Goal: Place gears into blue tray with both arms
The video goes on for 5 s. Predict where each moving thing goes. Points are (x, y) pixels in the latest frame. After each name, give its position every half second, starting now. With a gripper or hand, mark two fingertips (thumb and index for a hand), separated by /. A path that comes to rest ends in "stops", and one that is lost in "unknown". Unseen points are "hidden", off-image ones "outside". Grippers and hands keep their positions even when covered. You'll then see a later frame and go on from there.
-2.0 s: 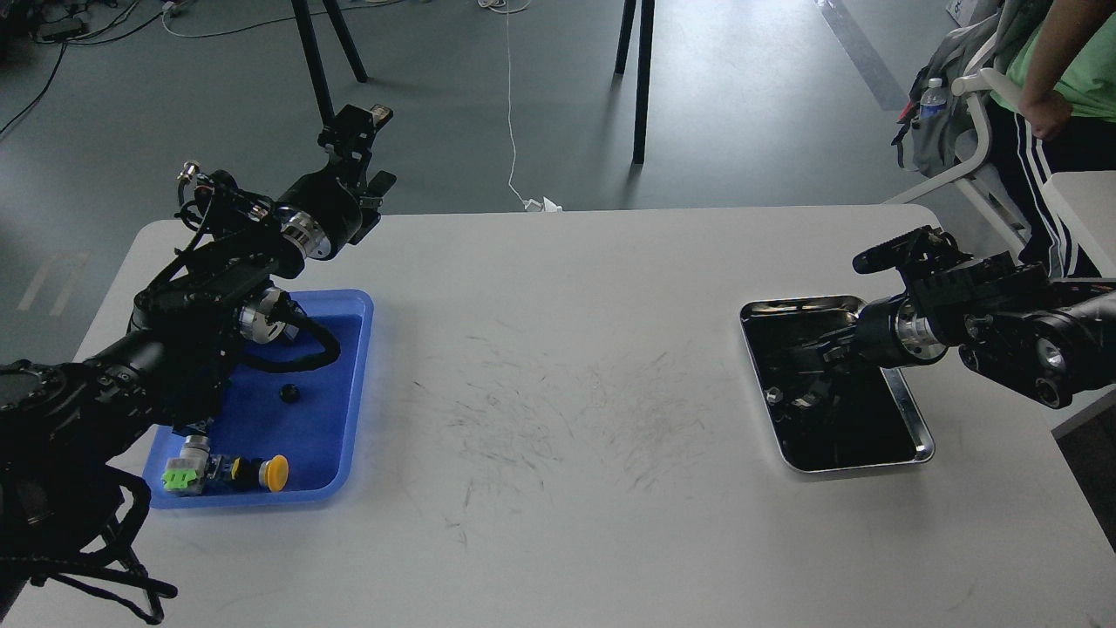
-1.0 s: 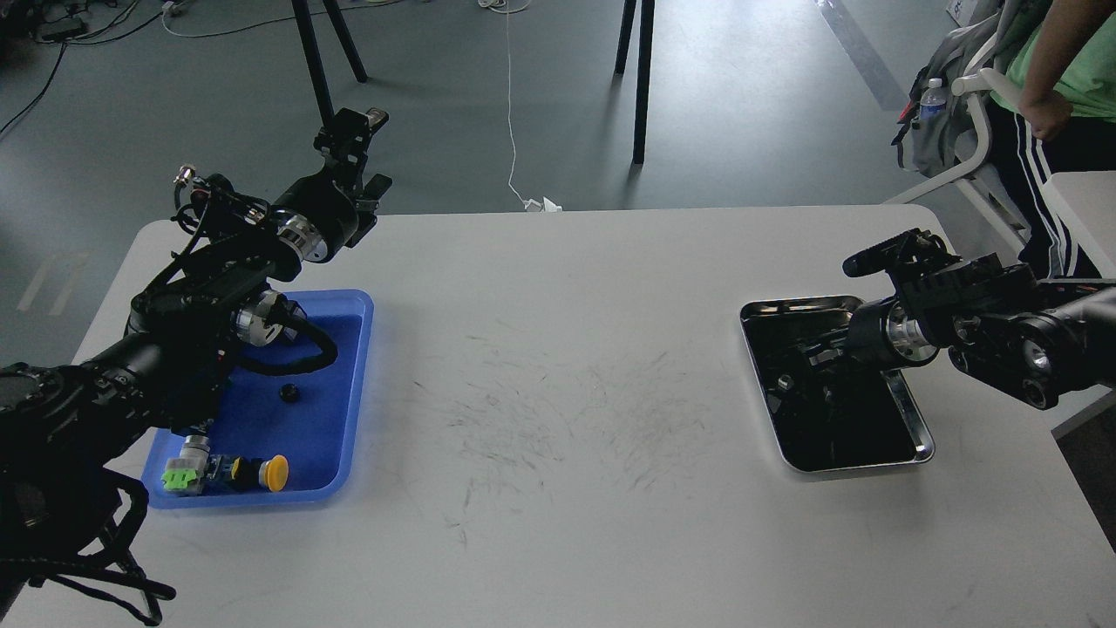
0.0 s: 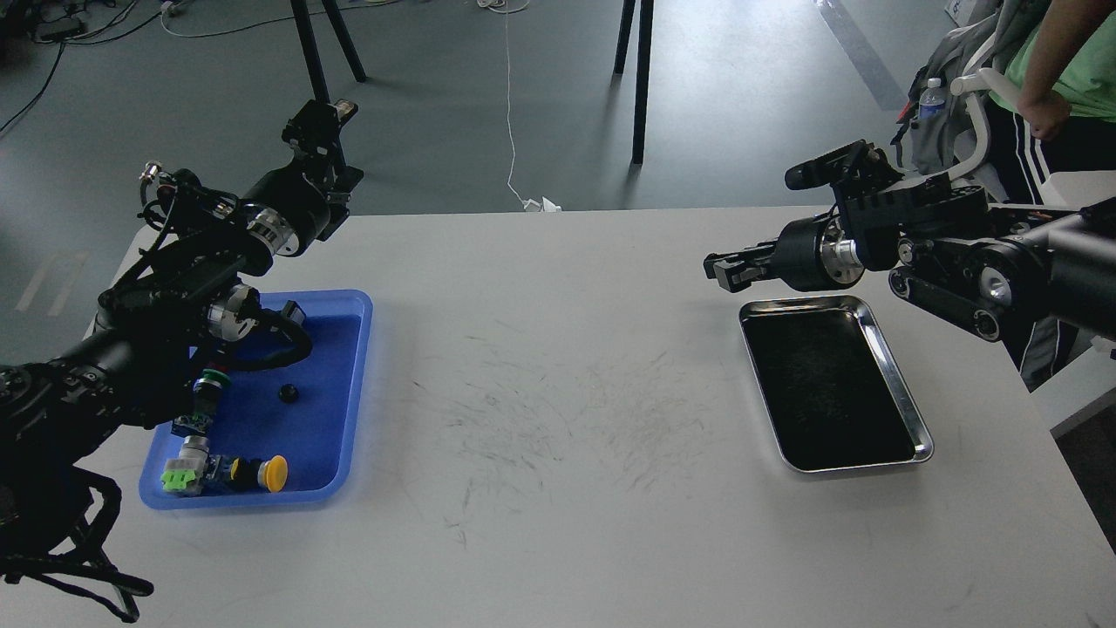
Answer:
left robot hand: (359, 173)/(352, 108) (311, 163)/(303, 96) (276, 156)/(265, 86) (259, 149)/(247, 79) (253, 147)/(239, 77) (254, 150)/(231, 80) (255, 154)/(223, 84) (277, 165)/(242, 97) (327, 186)/(321, 131) (373, 205)/(394, 164) (425, 210)/(465, 182)
right robot hand: (724, 284)/(706, 263) (557, 318)/(530, 290) (501, 370)/(470, 342) (522, 411)/(492, 384) (525, 418)/(495, 392) (515, 356)/(488, 330) (504, 289)/(481, 262) (512, 172)/(492, 145) (608, 130)/(598, 90) (705, 117)/(704, 62) (778, 117)/(784, 52)
robot's left gripper: (339, 106)/(349, 167) (287, 93)/(299, 156) (255, 86)/(269, 150) (236, 78)/(253, 143) (231, 77)/(248, 142) (211, 86)/(231, 152) (166, 83)/(199, 149) (239, 98)/(275, 161) (314, 124)/(315, 183) (404, 153)/(377, 193) (458, 172)/(420, 198)
robot's right gripper: (702, 266)/(702, 266) (517, 274)/(518, 273) (481, 350)/(481, 350) (503, 395)/(503, 394) (503, 407)/(511, 395) (500, 409)/(515, 387) (481, 368)/(507, 340) (492, 146)/(535, 156) (627, 35)/(641, 86) (746, 29)/(745, 86) (787, 54)/(781, 111)

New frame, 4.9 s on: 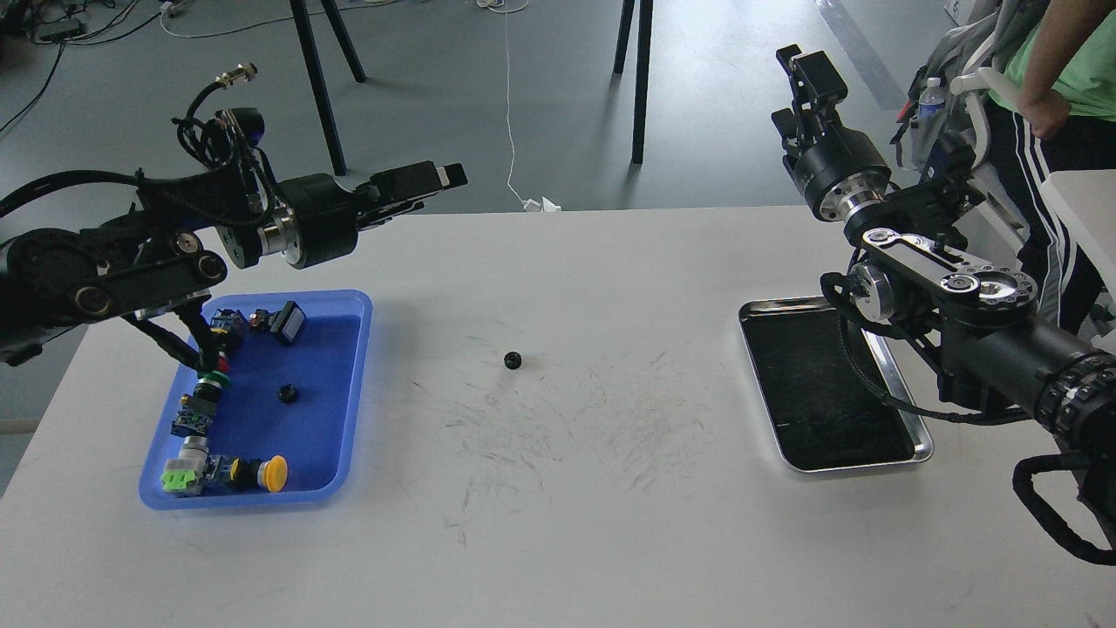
left robot hand: (420, 204)/(462, 174) (460, 255)/(486, 241) (538, 328)/(495, 282) (549, 366)/(518, 315) (547, 357)/(516, 310) (544, 348)/(515, 304) (552, 346)/(514, 301) (545, 361)/(506, 315) (539, 368)/(503, 324) (537, 371)/(505, 328) (539, 372)/(509, 332)
right robot hand: (776, 117)/(781, 52) (799, 115)/(806, 52) (833, 143)/(849, 78) (856, 172)/(877, 110) (855, 175)/(875, 113) (853, 178)/(874, 116) (851, 180)/(871, 119) (851, 183)/(871, 122) (850, 186)/(869, 125) stops
robot's left gripper: (458, 170)/(419, 196) (482, 232)/(436, 240) (542, 328)/(500, 290) (547, 368)/(517, 324) (554, 363)/(527, 323) (543, 350)/(513, 309) (542, 336)/(501, 299) (530, 353)/(490, 315) (538, 367)/(503, 329) (536, 373)/(505, 335) (540, 373)/(511, 338)
robot's right gripper: (785, 53)/(779, 110) (811, 52)/(804, 109) (860, 79)/(844, 138) (883, 109)/(862, 167) (879, 112)/(858, 169) (879, 115)/(859, 172) (877, 116)/(858, 173) (875, 119)/(856, 176) stops

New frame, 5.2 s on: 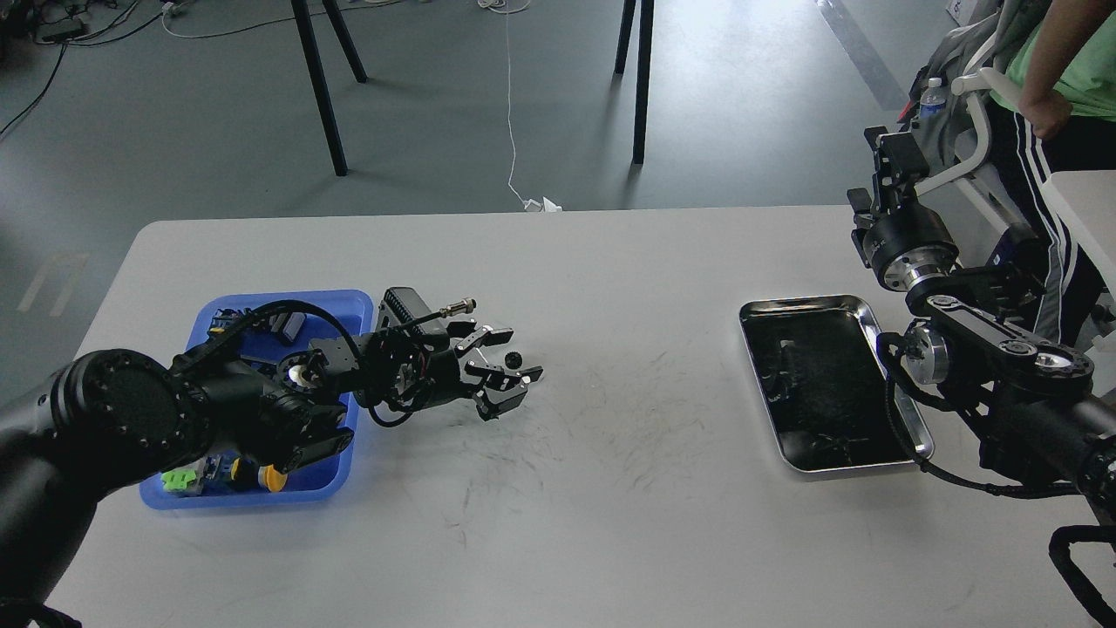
small black gear: (514, 359) (514, 359) (514, 359) (513, 356) (500, 348) (487, 340) hidden hidden hidden hidden hidden
left robot hand: (541, 372)/(511, 333) (534, 367)/(512, 339) (533, 363)/(516, 341) (526, 362)/(514, 344) (512, 354)/(501, 338) (499, 345)/(488, 332) (364, 304)/(351, 290) (296, 327)/(288, 310) (271, 366)/(277, 351) (256, 400)/(265, 391) (262, 418)/(272, 409)
right robot hand: (851, 192)/(868, 133) (849, 192)/(868, 133) (849, 194)/(868, 133) (852, 195)/(870, 134) (851, 198)/(868, 137) (849, 201)/(865, 140) (842, 201)/(858, 140) (833, 201)/(847, 140) (828, 201)/(841, 141) stops
robot's left gripper: (538, 370)/(512, 338) (531, 369)/(510, 344) (530, 362)/(515, 344) (526, 363)/(513, 347) (523, 357)/(515, 348) (493, 343)/(486, 335) (367, 287)/(357, 279) (294, 323)/(283, 316) (280, 343)/(269, 335) (265, 393)/(253, 385) (274, 413)/(262, 404)
robot's right gripper: (874, 132)/(857, 188) (874, 133)/(856, 188) (874, 133)/(857, 189) (874, 134)/(857, 189) (871, 141)/(856, 196) (871, 141)/(856, 196) (863, 141)/(848, 196) (851, 140)/(837, 195) (848, 141)/(834, 196) (842, 145)/(829, 200) (840, 147)/(828, 201)

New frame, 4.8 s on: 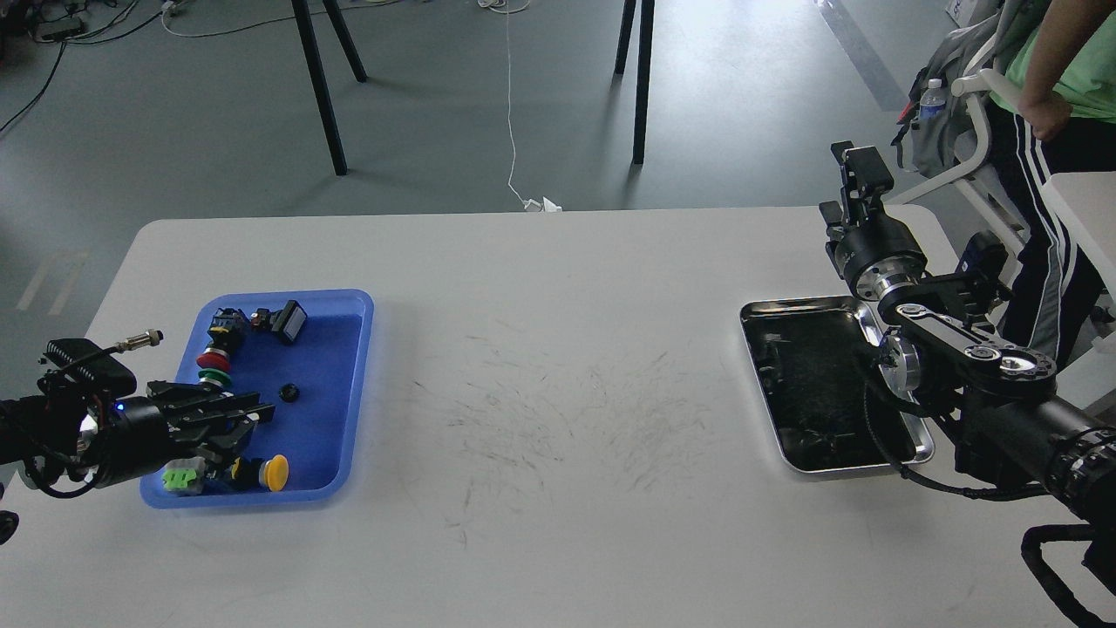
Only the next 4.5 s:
left robot hand: (262, 417)/(272, 408) (263, 420)/(274, 411) (284, 419)/(270, 405) (279, 405)/(248, 381) (191, 234)/(199, 205) (142, 114)/(171, 62) (270, 117)/(271, 45) (310, 116)/(284, 37) (331, 121)/(292, 43) (351, 126)/(300, 49)
right robot hand: (821, 206)/(835, 147) (821, 208)/(834, 147) (821, 208)/(832, 148) (820, 208)/(832, 148) (816, 198)/(829, 138) (810, 148)/(827, 81) (754, 111)/(783, 36) (725, 111)/(764, 33) (708, 122)/(751, 46) (691, 133)/(740, 58)
robot's left gripper: (271, 408)/(259, 400) (271, 413)/(259, 404) (287, 419)/(269, 406) (283, 406)/(250, 386) (199, 209)/(148, 214) (153, 49)/(123, 99) (277, 56)/(275, 120) (288, 50)/(323, 122) (294, 48)/(337, 118) (296, 54)/(345, 122)
robot's right gripper: (840, 147)/(828, 201) (839, 148)/(828, 202) (838, 148)/(827, 203) (838, 148)/(826, 203) (837, 141)/(825, 197) (834, 82)/(817, 143) (787, 34)/(761, 103) (766, 40)/(720, 109) (755, 64)/(708, 131) (744, 63)/(698, 130)

